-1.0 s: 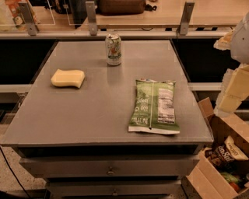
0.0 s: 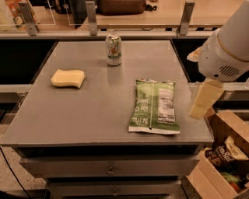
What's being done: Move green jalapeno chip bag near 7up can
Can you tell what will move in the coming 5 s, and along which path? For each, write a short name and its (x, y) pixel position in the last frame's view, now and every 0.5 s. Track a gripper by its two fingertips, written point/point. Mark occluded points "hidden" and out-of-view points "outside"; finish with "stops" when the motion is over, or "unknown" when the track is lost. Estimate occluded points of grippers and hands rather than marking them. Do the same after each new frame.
green jalapeno chip bag: (154, 107) (155, 107) (155, 107) (154, 106) (153, 106) (153, 103) (157, 92) (162, 76) (162, 63) (154, 61) (146, 61)
robot gripper: (191, 119)/(188, 58) (174, 128)/(173, 74) (162, 133)/(160, 84) (157, 128)/(157, 91) (153, 124)/(154, 97) (152, 118)/(154, 107) (156, 105)/(157, 96) (159, 89)/(160, 80) (158, 75)/(159, 67) (149, 72)/(151, 64) (140, 72)/(142, 64)

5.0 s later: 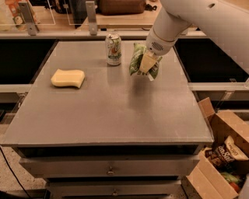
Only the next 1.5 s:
green jalapeno chip bag: (146, 61) (139, 63) (136, 68) (134, 72)
robot gripper: (140, 72)/(142, 64) (134, 72)/(136, 65) (131, 76)/(136, 63) (130, 78)/(137, 59)

